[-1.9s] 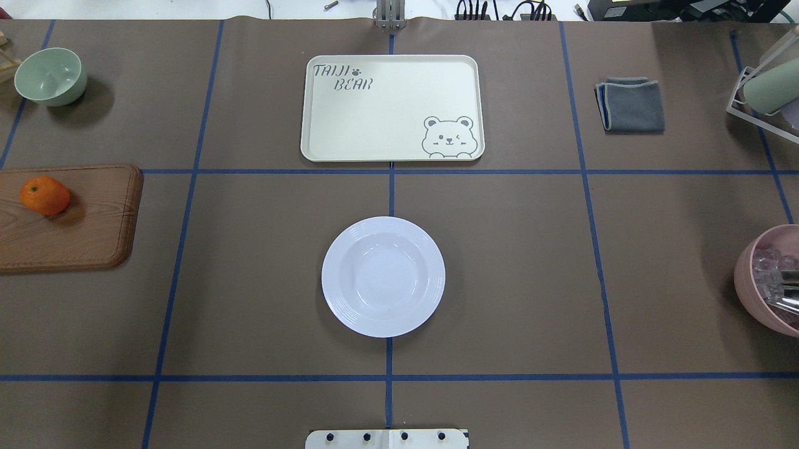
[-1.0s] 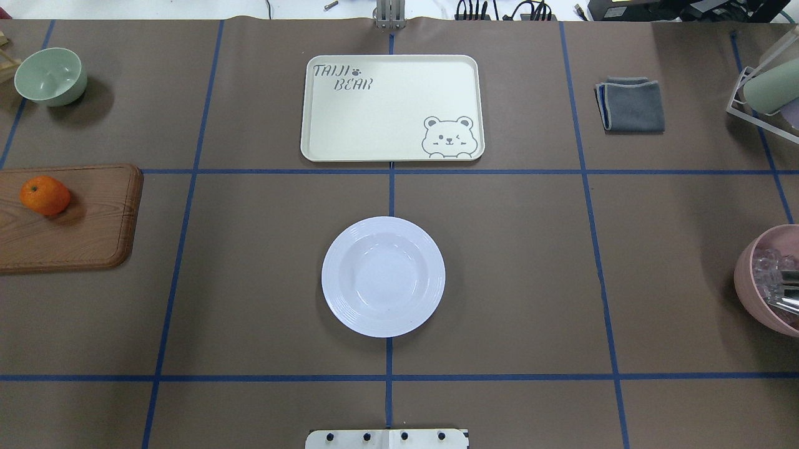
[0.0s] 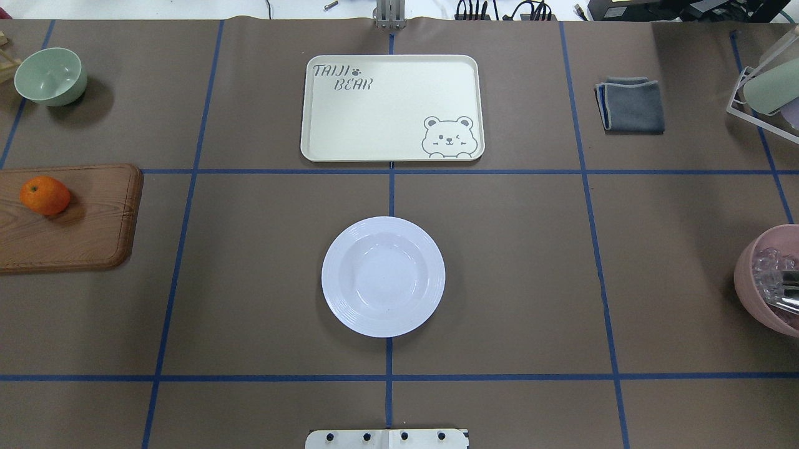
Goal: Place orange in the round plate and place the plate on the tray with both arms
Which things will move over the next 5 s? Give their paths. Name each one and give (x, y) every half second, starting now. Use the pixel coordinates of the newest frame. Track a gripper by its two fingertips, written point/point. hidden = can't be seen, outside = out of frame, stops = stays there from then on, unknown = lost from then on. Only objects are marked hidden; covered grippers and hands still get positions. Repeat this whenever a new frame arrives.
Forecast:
orange: (45, 196) (45, 196) (45, 196) (45, 196) (46, 196) (59, 192) (135, 168) (253, 198) (346, 247) (378, 272) (388, 281)
robot's left gripper: outside outside outside/(37, 173) (14, 174)/(55, 185) (29, 183)/(67, 194) (46, 183)/(77, 192) (104, 150)/(139, 154) (251, 191)/(291, 190) (336, 247)/(375, 243) (369, 274)/(405, 271) (367, 261)/(416, 257)
robot's right gripper: outside (765, 125)/outside (695, 137)/(741, 132) (689, 139)/(735, 135) (687, 141)/(734, 136) (687, 142)/(733, 137) (681, 141)/(727, 136) (648, 131)/(694, 133) (598, 138)/(643, 147) (580, 146)/(625, 154) (571, 146)/(615, 156)

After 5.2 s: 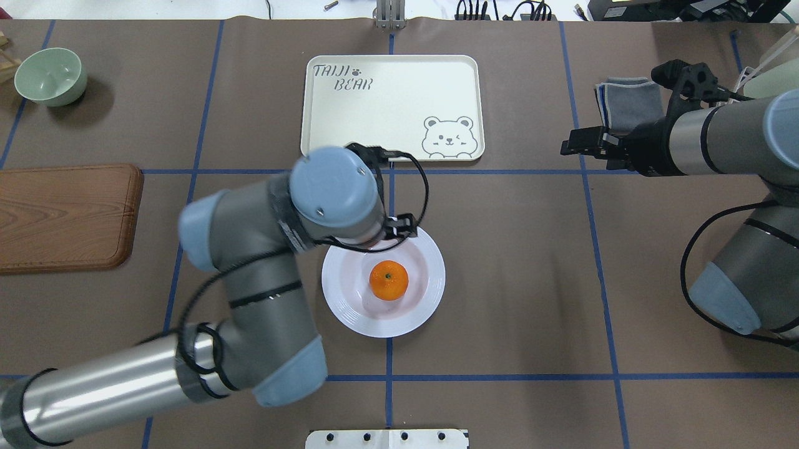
robot's left gripper: (348, 239)/(399, 236) (194, 149)/(250, 160) (48, 119)/(106, 138) outside/(2, 101) outside outside outside outside outside stops
robot's right gripper: (563, 146)/(606, 159) (527, 161)/(567, 181) (512, 174)/(551, 196) (505, 179)/(545, 200) (505, 183)/(543, 207) (471, 236)/(504, 258) (437, 288)/(457, 300) (429, 302)/(452, 314) (421, 305)/(439, 314) (419, 303)/(434, 311) (417, 285)/(424, 289)

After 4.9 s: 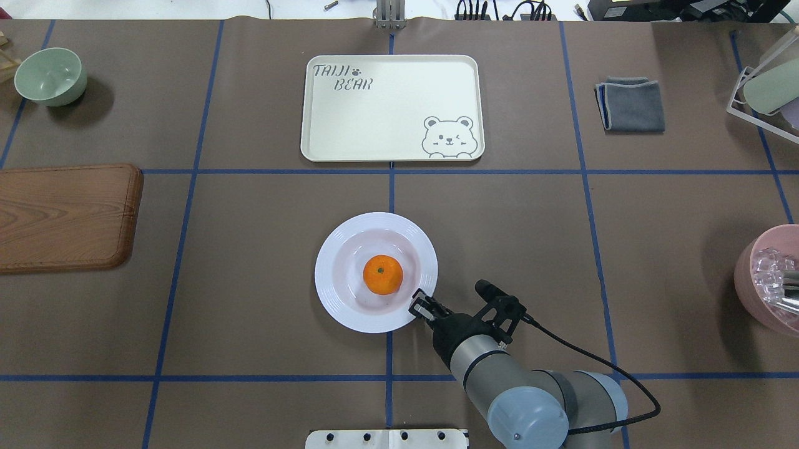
orange: (382, 274) (362, 254) (351, 225) (347, 189) (355, 128) (371, 80) (375, 83) (378, 86) stops
white round plate: (376, 272) (371, 258) (366, 232) (363, 197) (369, 135) (382, 85) (383, 91) (385, 96) stops
robot's right gripper: (418, 292)/(426, 296) (413, 262)/(415, 264) (408, 242)/(409, 243) (409, 205)/(410, 207) (411, 141)/(412, 144) (416, 89)/(417, 91) (416, 82)/(417, 84) (409, 97)/(411, 103) (401, 104)/(429, 131) (433, 111)/(473, 125) (531, 79)/(578, 73)

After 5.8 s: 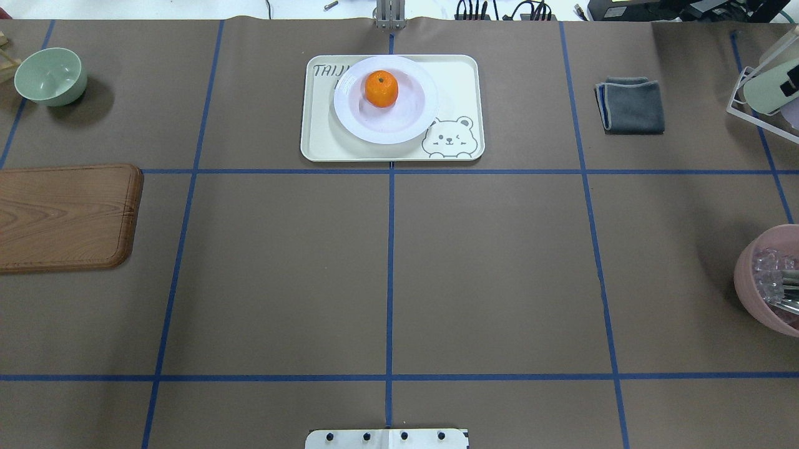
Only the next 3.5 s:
robot's right gripper: (787, 87)/outside outside outside outside outside outside outside outside

